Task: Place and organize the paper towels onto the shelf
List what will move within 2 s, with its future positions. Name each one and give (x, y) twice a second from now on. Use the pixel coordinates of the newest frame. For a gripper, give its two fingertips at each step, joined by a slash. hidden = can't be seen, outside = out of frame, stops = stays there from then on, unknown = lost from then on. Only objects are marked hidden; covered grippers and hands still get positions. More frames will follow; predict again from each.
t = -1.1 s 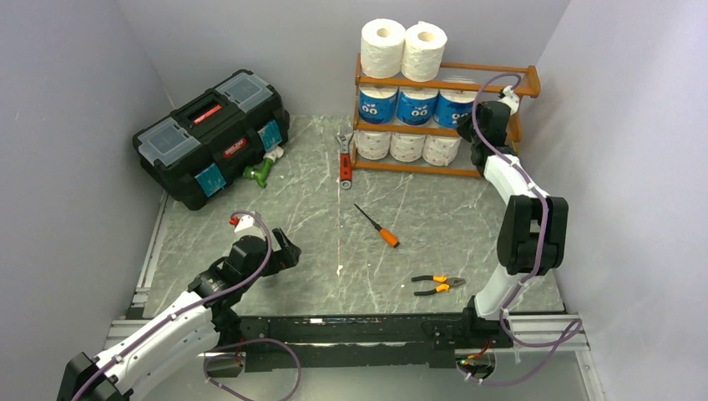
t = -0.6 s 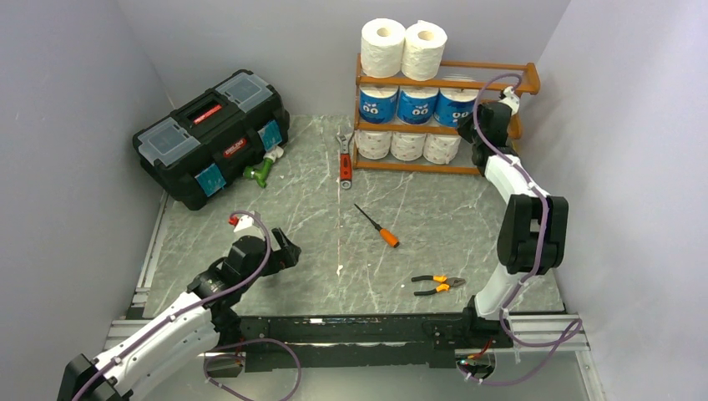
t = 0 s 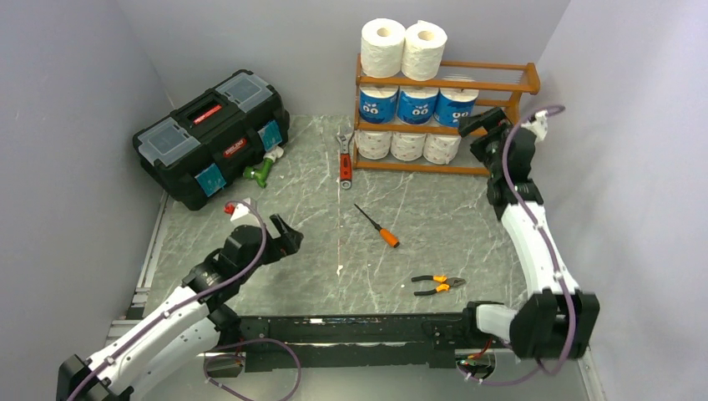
robot's left gripper: (275, 243)/(300, 234) (261, 222)/(292, 218) (235, 193)/(269, 198) (215, 196)/(248, 199) (213, 196)/(244, 196)
robot's right gripper: (463, 119)/(481, 142) (456, 154)/(481, 171) (454, 196)/(486, 205) (452, 202)/(482, 208) (457, 193)/(488, 200)

